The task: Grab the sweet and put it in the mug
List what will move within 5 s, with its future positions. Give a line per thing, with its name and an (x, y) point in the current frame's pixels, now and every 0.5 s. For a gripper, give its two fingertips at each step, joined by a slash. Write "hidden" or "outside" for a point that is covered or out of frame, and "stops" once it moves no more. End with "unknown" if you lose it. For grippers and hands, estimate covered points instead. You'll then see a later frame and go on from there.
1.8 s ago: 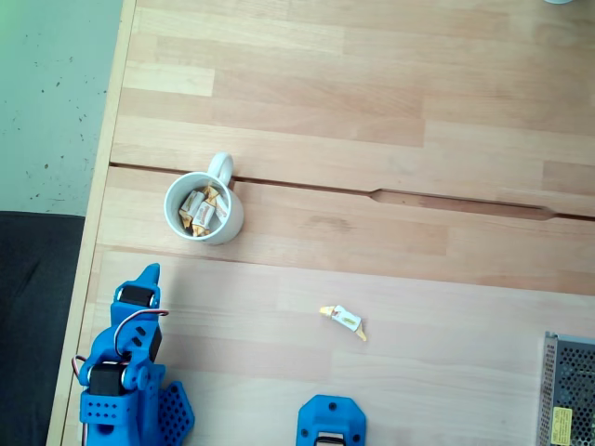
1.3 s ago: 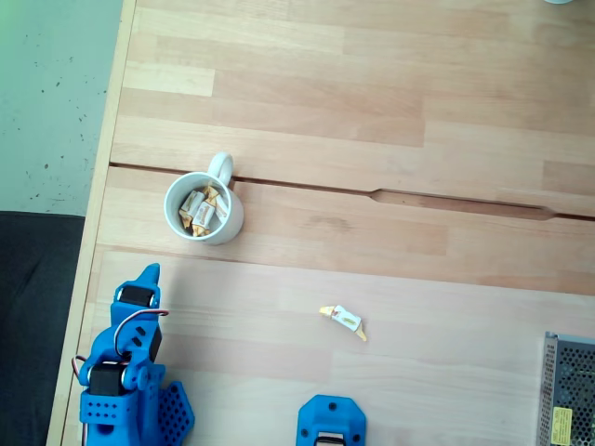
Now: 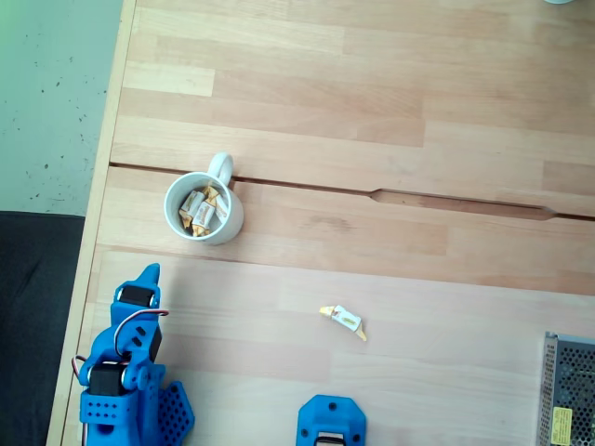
blue robot gripper: (156, 271)/(156, 265) (150, 269)/(150, 263) (143, 267)/(143, 260) (149, 275)/(149, 269) (175, 295)/(176, 289) (201, 315)/(203, 310) (217, 317)/(220, 313) (242, 311)/(245, 306) (281, 317)/(284, 313) (318, 327)/(321, 323) (332, 322)/(337, 318)

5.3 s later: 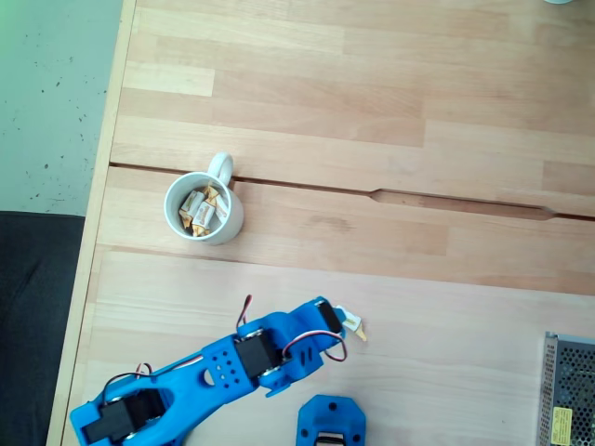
blue robot gripper: (339, 319)/(344, 315) (335, 308)/(340, 305) (339, 303)/(344, 299) (344, 297)/(349, 293) (350, 296)/(355, 291) (354, 302)/(366, 288) (350, 305)/(377, 267) (346, 308)/(374, 269) (338, 313)/(369, 272) (320, 322)/(349, 285) (323, 325)/(351, 293)

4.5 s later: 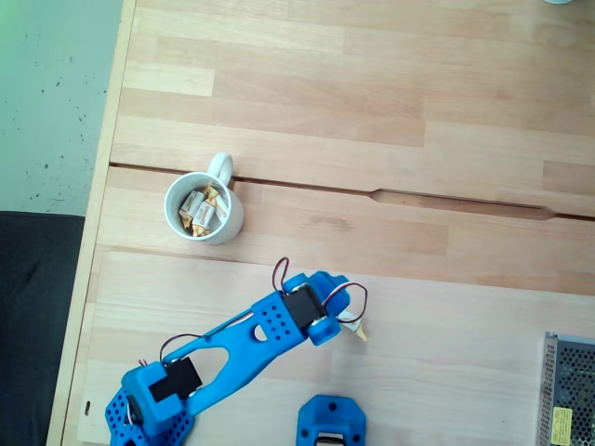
blue robot gripper: (319, 322)/(348, 286) (324, 325)/(351, 294) (328, 327)/(354, 301) (333, 330)/(357, 308) (337, 328)/(360, 307) (337, 328)/(361, 306) (341, 326)/(363, 306) (341, 326)/(361, 308) (341, 325)/(351, 316) (341, 325)/(350, 316) (347, 327)/(355, 318)

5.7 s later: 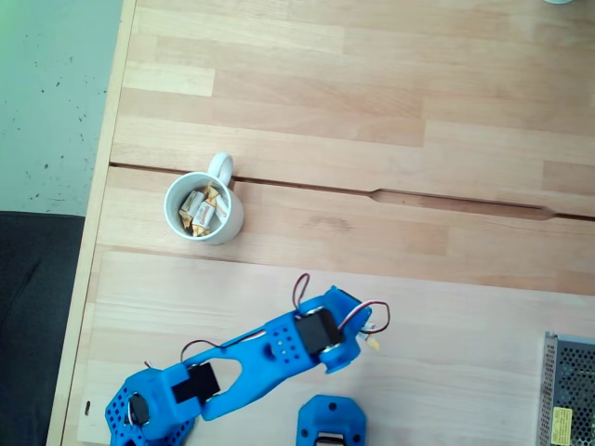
white and gold wrapped sweet: (360, 327) (327, 286) (294, 245) (246, 233) (217, 229) (206, 218) (210, 211) (212, 205) stops
blue robot gripper: (355, 330)/(363, 321) (321, 289)/(329, 279) (288, 248)/(295, 236) (241, 236)/(246, 224) (212, 233)/(216, 221) (202, 222)/(205, 211) (202, 222)/(209, 179) (200, 223)/(209, 166) (189, 231)/(192, 218) (176, 252)/(178, 242) (163, 273)/(163, 266)

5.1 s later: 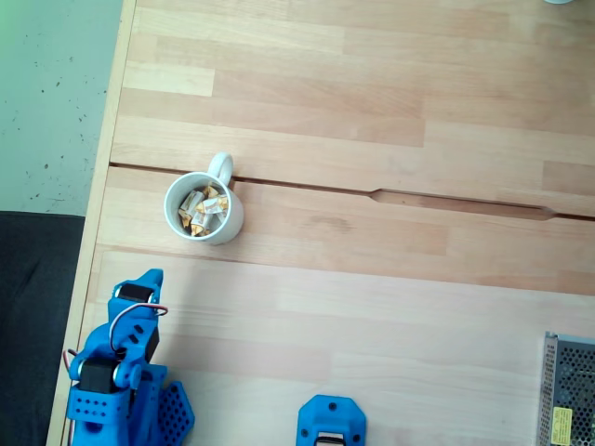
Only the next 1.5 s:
blue robot gripper: (160, 277)/(160, 270) (164, 266)/(165, 259) stops

